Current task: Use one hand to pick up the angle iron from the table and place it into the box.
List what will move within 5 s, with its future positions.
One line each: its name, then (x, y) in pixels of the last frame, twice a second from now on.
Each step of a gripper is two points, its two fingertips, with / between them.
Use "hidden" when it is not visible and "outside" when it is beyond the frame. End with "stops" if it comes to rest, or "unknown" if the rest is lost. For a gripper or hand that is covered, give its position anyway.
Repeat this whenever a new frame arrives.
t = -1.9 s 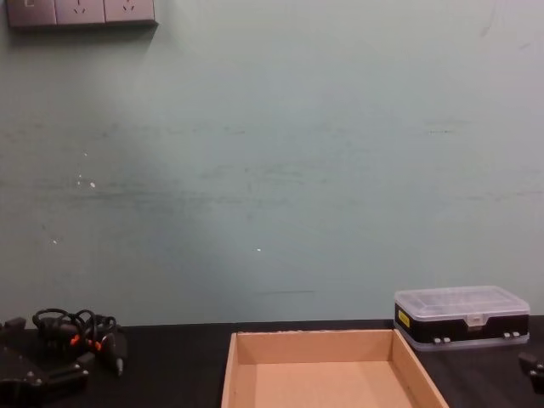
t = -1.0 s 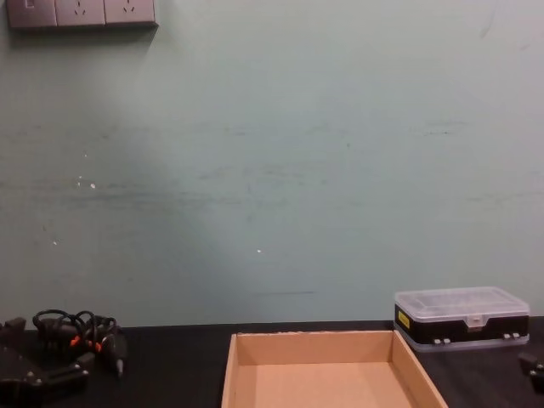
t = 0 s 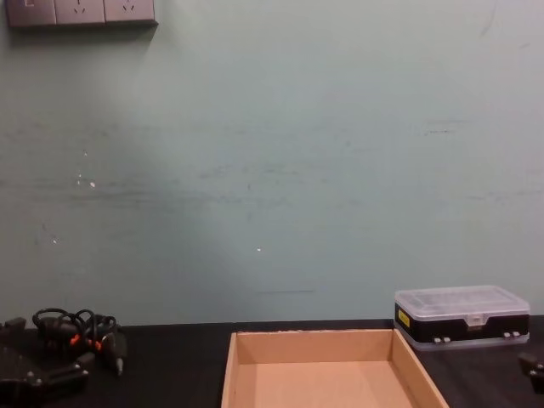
robot's right gripper: (527, 363)/outside (527, 363)/outside (527, 360)/outside (541, 357)/outside outside outside outside outside outside outside outside

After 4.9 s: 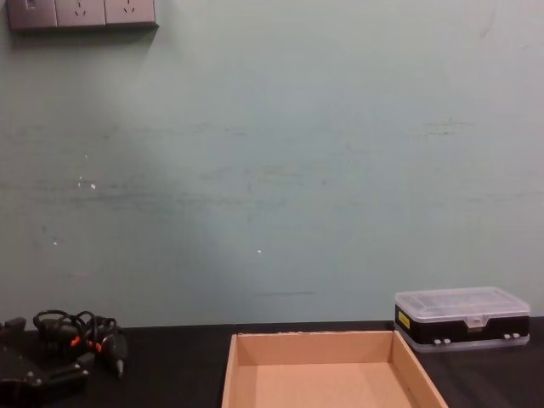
grey metal angle bracket: hidden hidden (482, 374) (397, 342) (382, 371) (379, 385) (376, 398) stops
robot's right gripper: outside outside (462, 370)/(478, 347) (374, 335)/(394, 319) (361, 367)/(379, 351) (363, 390)/(383, 371) (359, 383)/(396, 348) (387, 354)/(425, 313) (444, 383)/(460, 317) outside outside

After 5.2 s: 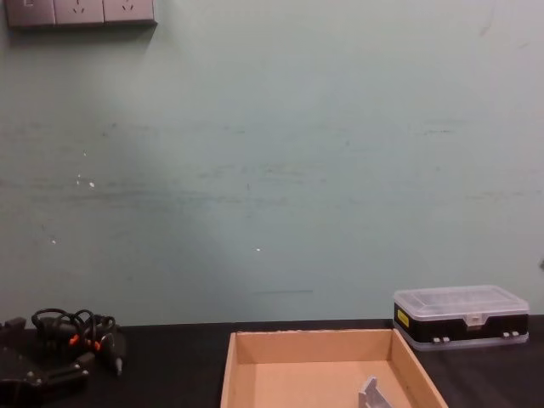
grey metal angle bracket: hidden hidden hidden hidden hidden hidden hidden (336, 338) (309, 360) (291, 388) (299, 406)
robot's right gripper: outside outside outside outside outside outside outside (390, 355)/(392, 349) (320, 360)/(323, 355) (307, 388)/(310, 383) (310, 402)/(317, 388)

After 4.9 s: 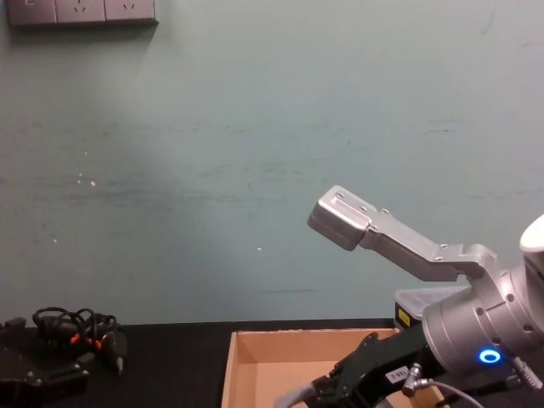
robot's right gripper: (311, 403)/(315, 394) (309, 396)/(327, 364) (310, 363)/(345, 310) (306, 363)/(345, 307) outside/(335, 395) outside outside outside outside outside (304, 399)/(309, 394)

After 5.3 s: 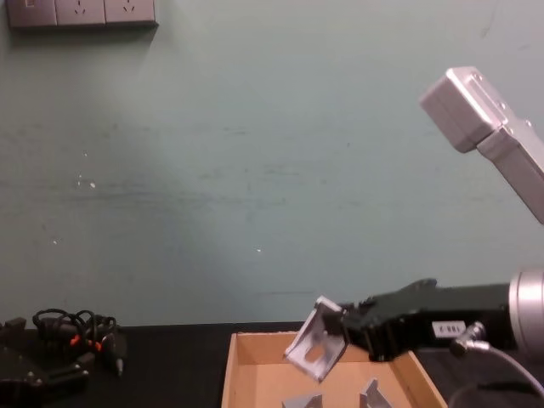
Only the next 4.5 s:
grey metal angle bracket: (320, 340) (348, 312) (340, 338) (332, 364) (330, 385) stops
robot's right gripper: (329, 323)/(335, 318) (357, 297)/(362, 294) (342, 322)/(347, 319) (334, 351)/(339, 347) (329, 363)/(339, 356) (321, 343)/(351, 320) (352, 310)/(402, 270) (415, 328)/(469, 284) (432, 333)/(487, 290) (430, 333)/(486, 290)

